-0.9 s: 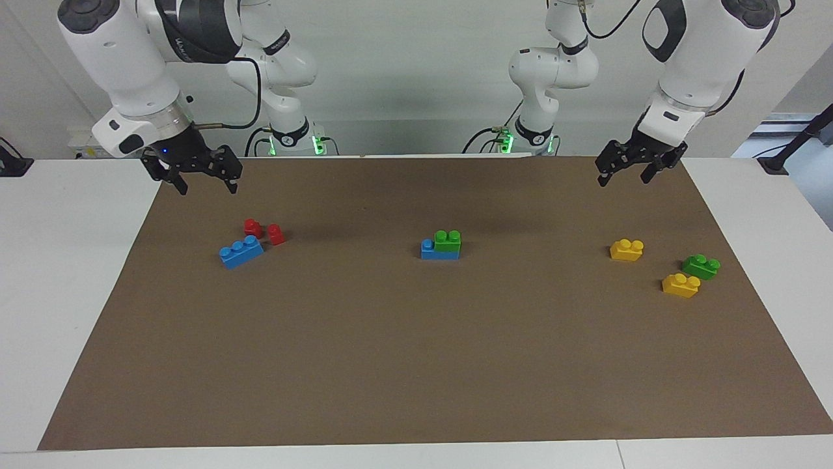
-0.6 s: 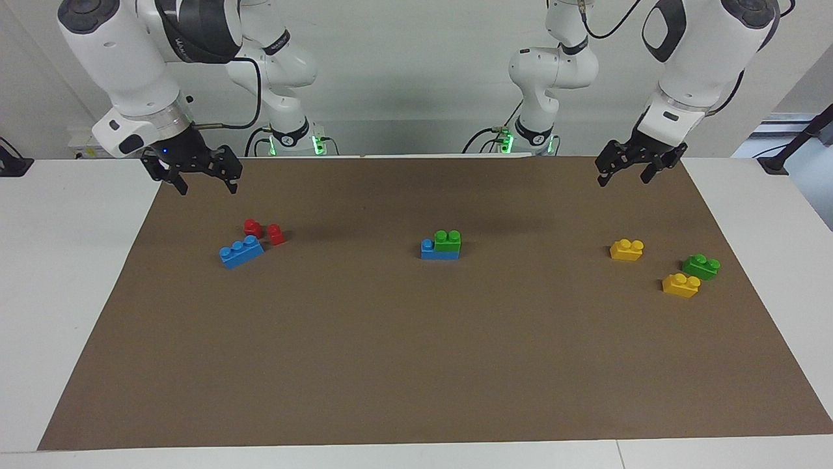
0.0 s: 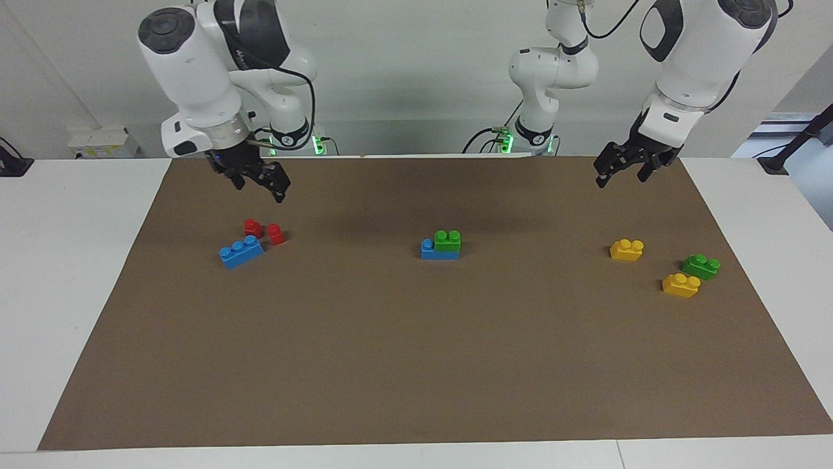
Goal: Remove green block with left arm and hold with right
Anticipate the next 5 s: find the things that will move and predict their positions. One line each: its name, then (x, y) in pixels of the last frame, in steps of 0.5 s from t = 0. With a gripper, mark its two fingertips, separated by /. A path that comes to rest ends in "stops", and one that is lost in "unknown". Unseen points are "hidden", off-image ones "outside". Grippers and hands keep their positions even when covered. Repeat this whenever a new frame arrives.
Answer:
green block: (448, 241) (448, 241) (448, 241) (448, 241) (448, 241) (448, 241) (448, 241) (448, 241) (451, 240) (496, 234) (540, 227)
long blue block: (440, 250) (440, 250) (440, 250) (440, 250) (440, 250) (440, 250) (440, 250) (440, 250) (437, 251) (398, 257) (360, 263)
robot's left gripper: (604, 185)/(641, 179) (579, 199)/(605, 181) (518, 206)/(526, 181) (478, 230)/(476, 202) (467, 246)/(460, 218) (462, 253)/(454, 226) (458, 257)/(452, 230) (459, 257)/(452, 231) (454, 250)/(452, 241) (487, 239)/(484, 228) (564, 228)/(562, 218)
robot's right gripper: (244, 187)/(281, 199) (334, 194)/(347, 222) (373, 210)/(377, 240) (403, 221)/(407, 250) (413, 231)/(416, 259) (422, 233)/(426, 260) (431, 242)/(433, 261) (433, 247)/(434, 257) (431, 250)/(432, 259) (434, 249)/(434, 259) (389, 259)/(391, 270)

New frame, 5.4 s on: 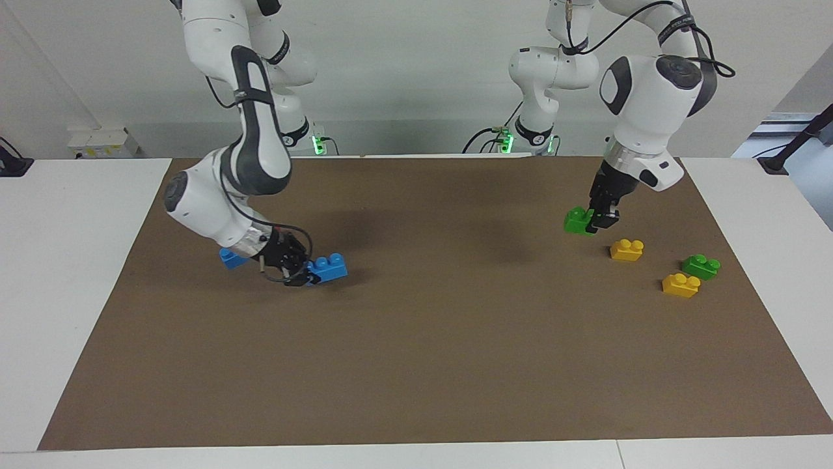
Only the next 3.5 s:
green block: (579, 221) (617, 270) (617, 295) stops
long blue block: (327, 268) (278, 271) stops
robot's left gripper: (618, 239)/(616, 228) (633, 282)/(632, 271) (627, 306)/(627, 295) (627, 311)/(630, 291) (639, 304)/(649, 278) (644, 235)/(672, 221) (632, 176)/(670, 171) (622, 172)/(660, 168)
robot's right gripper: (284, 272)/(285, 283) (268, 272)/(269, 283) (264, 273)/(265, 284) (266, 274)/(267, 285) (260, 260)/(263, 287) (237, 229)/(261, 247) (200, 187)/(239, 191) (189, 187)/(234, 189)

